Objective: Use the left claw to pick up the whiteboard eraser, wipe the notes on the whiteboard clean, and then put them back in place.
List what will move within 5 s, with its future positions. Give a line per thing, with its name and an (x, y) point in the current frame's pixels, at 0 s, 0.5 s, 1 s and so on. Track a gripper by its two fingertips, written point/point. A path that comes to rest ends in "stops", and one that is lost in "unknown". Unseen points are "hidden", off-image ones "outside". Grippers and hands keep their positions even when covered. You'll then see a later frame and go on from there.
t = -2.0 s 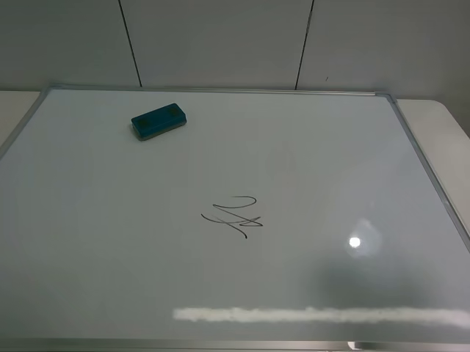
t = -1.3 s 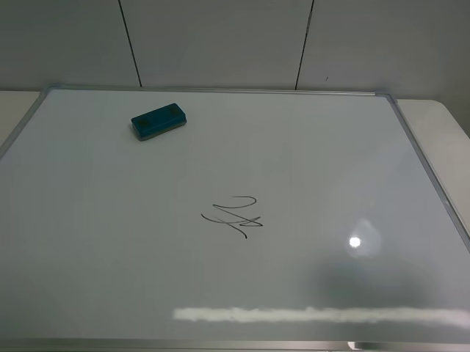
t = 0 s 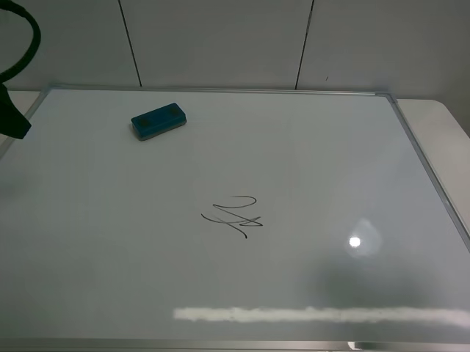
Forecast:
blue whiteboard eraser: (159, 122) (159, 122) (159, 122) (159, 122) (159, 122) (159, 122) (159, 122) (159, 122) (157, 118) (146, 101) (155, 112)
black robot gripper: (26, 133)/(26, 130) (105, 103)/(103, 99) (150, 109)/(148, 106) (164, 124)/(153, 110) (167, 128)/(153, 109) (168, 136)/(153, 113) (168, 134)/(153, 114) (166, 131)/(154, 115) (163, 127)/(152, 112) (152, 109)/(141, 94) (166, 120)/(147, 103)

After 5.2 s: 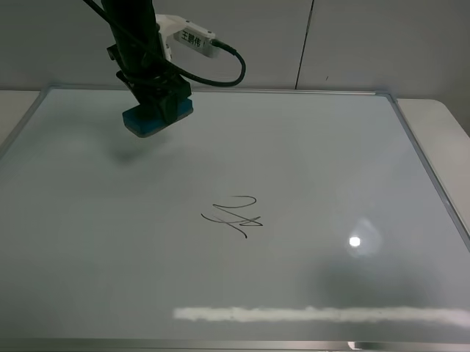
blue whiteboard eraser: (158, 116) (164, 163) (192, 206) (211, 219) (243, 240) (258, 240) (251, 203) (207, 171) (137, 149) (69, 128) (42, 150)
black robot gripper: (171, 123)/(149, 106) (181, 173)/(155, 153) (214, 221)/(182, 196) (233, 239)/(200, 209) (266, 270)/(232, 231) (282, 269)/(247, 231) (273, 221)/(240, 195) (225, 184)/(198, 163) (156, 158)/(129, 140) (88, 135)/(61, 118) (60, 153)/(32, 141)

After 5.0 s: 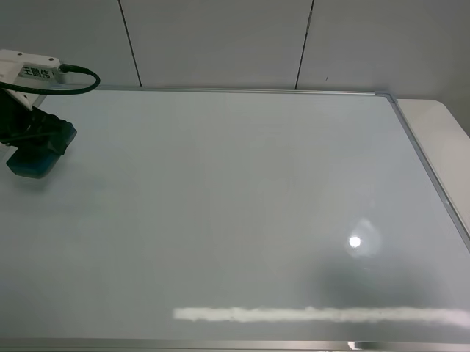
blue whiteboard eraser: (42, 150) (78, 167) (83, 170) (86, 173) stops
black robot gripper: (60, 153)/(32, 141) (94, 169)/(70, 160) (100, 171)/(72, 161) (111, 168)/(68, 156) (101, 156)/(61, 144) (68, 118)/(40, 110) outside outside outside outside outside

